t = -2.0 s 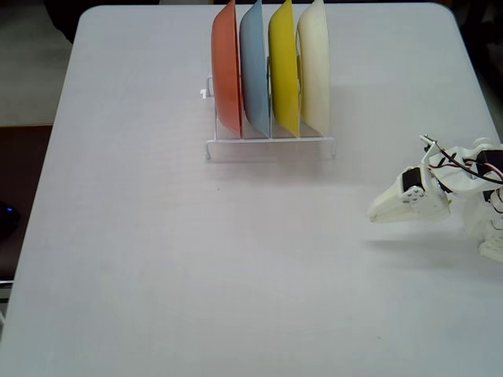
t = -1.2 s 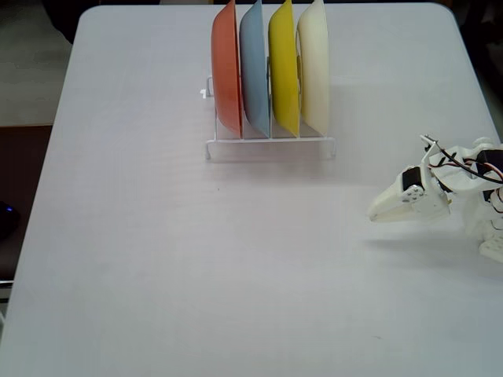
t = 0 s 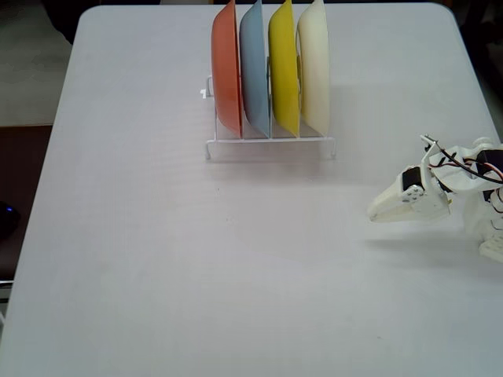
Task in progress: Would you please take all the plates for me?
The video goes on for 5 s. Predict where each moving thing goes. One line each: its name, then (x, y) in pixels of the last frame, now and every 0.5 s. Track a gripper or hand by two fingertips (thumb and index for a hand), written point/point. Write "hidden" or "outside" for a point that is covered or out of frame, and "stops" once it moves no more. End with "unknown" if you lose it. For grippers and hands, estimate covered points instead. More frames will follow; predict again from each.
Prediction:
cream plate: (314, 68) (314, 68) (314, 68) (314, 68) (314, 68) (314, 68) (314, 68) (317, 67) (331, 60) (359, 31) (364, 61)
gripper: (368, 210)/(368, 210) (368, 210)/(368, 210) (368, 210)/(368, 210) (364, 186)/(364, 186) (375, 85)/(375, 85) (359, 60)/(339, 47) (350, 43)/(324, 31) (333, 43)/(310, 33) (334, 27)/(333, 27) outside outside

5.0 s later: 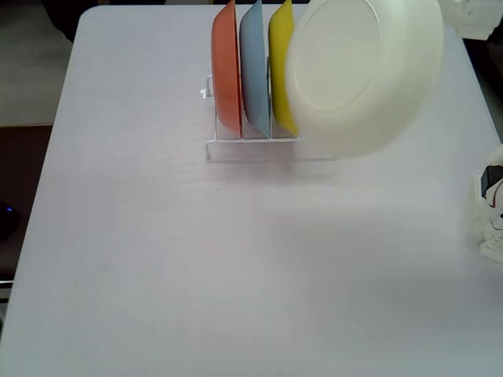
cream plate: (364, 61) (312, 120) (270, 126) (236, 130) hidden hidden hidden hidden hidden hidden hidden
yellow plate: (284, 68) (284, 68) (284, 68) (284, 68) (284, 68) (284, 68) (284, 68) (284, 68) (286, 67) (297, 43) (321, 47)
human hand: outside (20, 281)/(20, 262) (116, 239)/(122, 227) (193, 205)/(203, 200) outside outside outside outside outside outside outside
gripper: outside (356, 24)/(357, 23) (299, 45)/(299, 44) (278, 54)/(286, 36) (317, 37)/(320, 17) (335, 40)/(329, 32) (321, 49)/(300, 40) (308, 34)/(287, 30) (294, 34)/(284, 31) outside outside

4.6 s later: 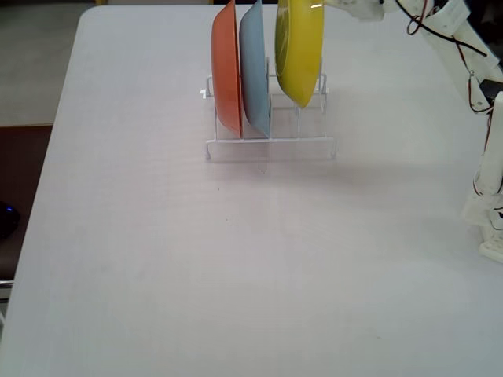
yellow plate: (299, 38) (326, 49) (341, 74) (308, 144) (276, 136) (254, 135) (215, 142) hidden hidden hidden hidden
human hand: outside outside outside outside (155, 83)/(211, 115) (171, 88)/(199, 112) (135, 95)/(161, 118) outside outside outside outside
gripper: outside outside outside (356, 57)/(356, 56) (312, 49)/(313, 48) (300, 47)/(301, 45) (295, 54)/(309, 16) (316, 33)/(316, 33) (301, 35)/(287, 21) (274, 36)/(257, 30) (259, 38)/(245, 32)

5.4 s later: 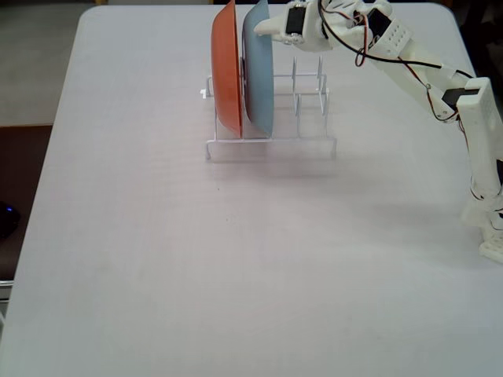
blue plate: (259, 68) (274, 38) (309, 18) (307, 59) (281, 124) (263, 124) (256, 108) hidden hidden hidden hidden
human hand: outside outside outside outside (90, 46)/(152, 82) (160, 108)/(196, 99) (167, 93)/(189, 92) outside outside outside outside
gripper: (263, 26)/(263, 25) outside outside outside (333, 35)/(334, 35) (313, 37)/(313, 36) (302, 17)/outside (295, 1)/outside (284, 1)/(283, 0) (260, 24)/(248, 11) (241, 40)/(227, 23)

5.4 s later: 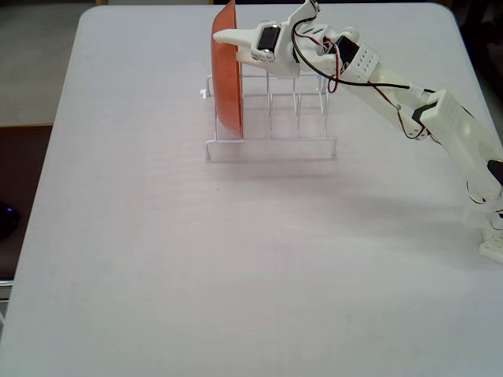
orange-red plate: (227, 69) (245, 47) (263, 25) (278, 6) (278, 29) (265, 61) (237, 74) (202, 80) (189, 74) (83, 31) hidden
human hand: outside outside outside outside outside outside outside (147, 183)/(148, 160) (143, 168)/(146, 151) (69, 106)/(68, 95) outside
gripper: (233, 48)/(223, 34) (246, 25)/(245, 24) outside outside outside outside outside outside outside outside (259, 55)/(266, 39)

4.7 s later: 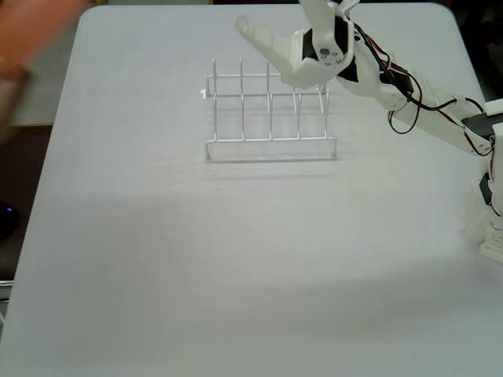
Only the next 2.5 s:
gripper: (258, 11)/outside (287, 75)/(287, 73) (326, 125)/(326, 125) (357, 160)/(357, 160) (361, 190)/(361, 189) (359, 203)/(359, 203)

